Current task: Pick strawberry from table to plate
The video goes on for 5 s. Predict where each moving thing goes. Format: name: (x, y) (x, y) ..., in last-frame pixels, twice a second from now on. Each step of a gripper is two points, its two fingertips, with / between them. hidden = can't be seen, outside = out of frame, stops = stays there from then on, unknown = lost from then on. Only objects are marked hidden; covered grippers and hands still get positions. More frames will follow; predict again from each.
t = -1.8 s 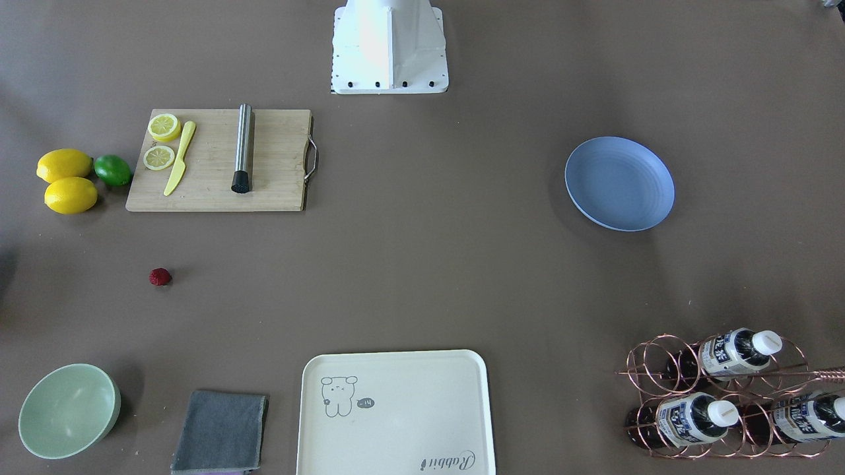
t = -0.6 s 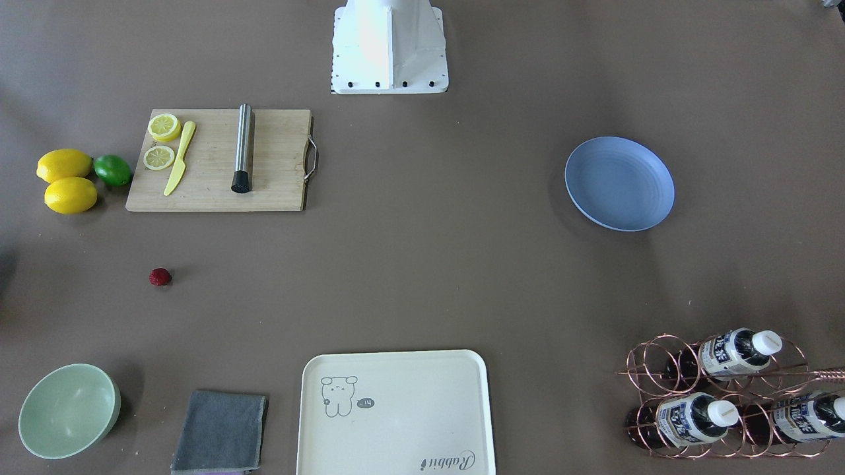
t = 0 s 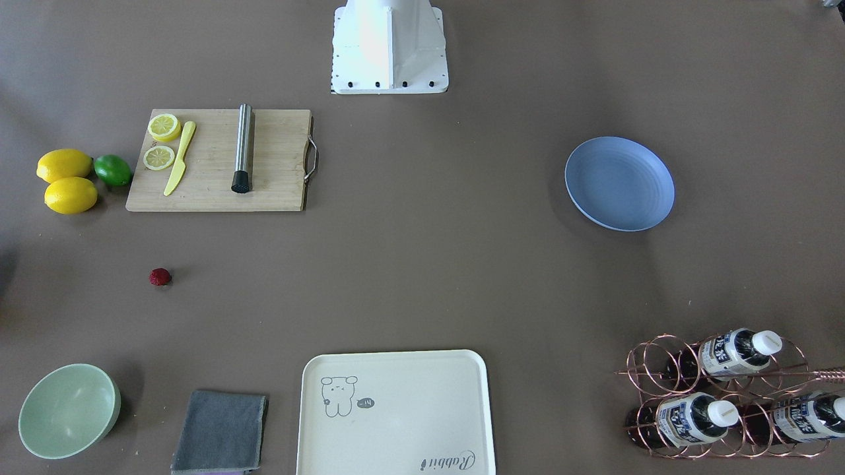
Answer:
blue plate: (619, 183) (619, 183) (619, 183) (619, 183) (619, 183) (619, 183) (617, 182) (614, 180) (547, 200) (481, 221) (439, 225)
robot's left gripper: outside outside (809, 234)/(760, 216) (738, 222)/(697, 207) (708, 212)/(670, 197) (695, 204)/(661, 189) (679, 201)/(656, 190) (662, 197)/(660, 196) (623, 207)/(622, 206) (536, 233)/(534, 232) (462, 234)/(460, 234)

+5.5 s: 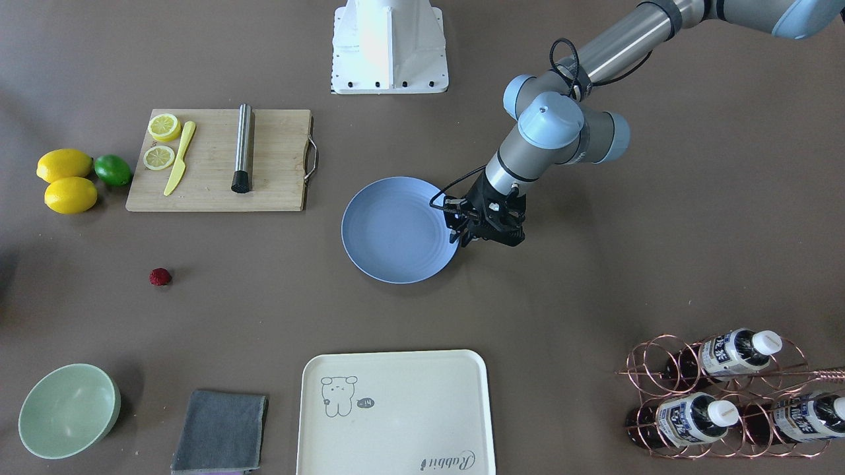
red strawberry: (160, 277) (160, 277) (160, 277) (160, 277) (160, 277) (160, 277) (161, 277) (167, 274) (203, 264) (277, 246) (350, 228)
robot's left gripper: (460, 241)/(455, 239) (556, 255)/(516, 240) (722, 248)/(672, 226) outside/(825, 187) outside outside outside outside outside stops
robot's right gripper: outside outside (52, 241)/outside (148, 257)/(99, 253) (181, 265)/(132, 262) (182, 280)/(134, 277) (180, 283)/(139, 281) (174, 280)/(158, 279) (201, 278)/(184, 276) (287, 262)/(271, 258) (364, 232)/(347, 231)

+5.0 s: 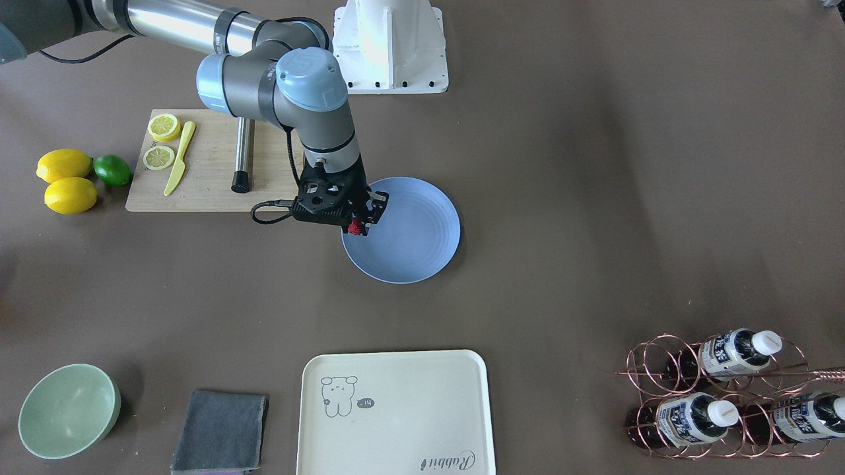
red strawberry: (355, 227) (368, 229) (381, 231) (394, 233) stops
robot's right gripper: (367, 231)/(351, 230) (398, 233)/(382, 231) (401, 234)/(385, 232) (401, 238)/(384, 236) (406, 242)/(362, 234) (326, 260)/(273, 252) (150, 285)/(83, 290) outside outside outside outside

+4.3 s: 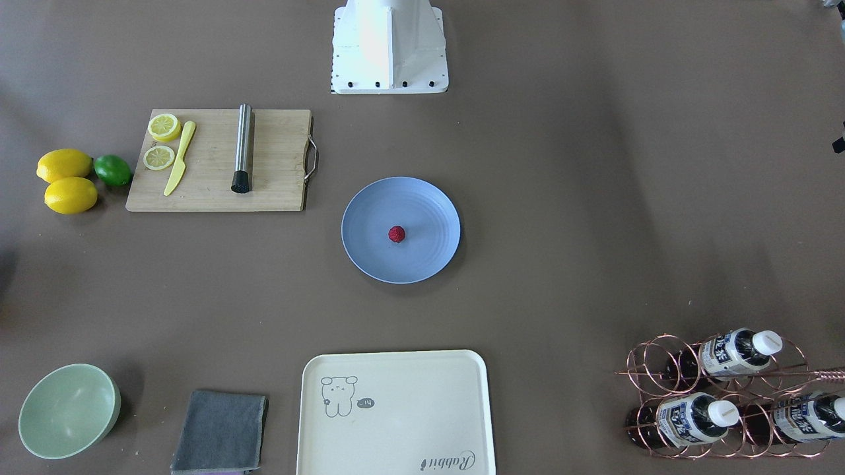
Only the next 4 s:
robot's left gripper: outside/(839, 150) outside/(840, 152) outside/(842, 156) outside outside outside outside stops

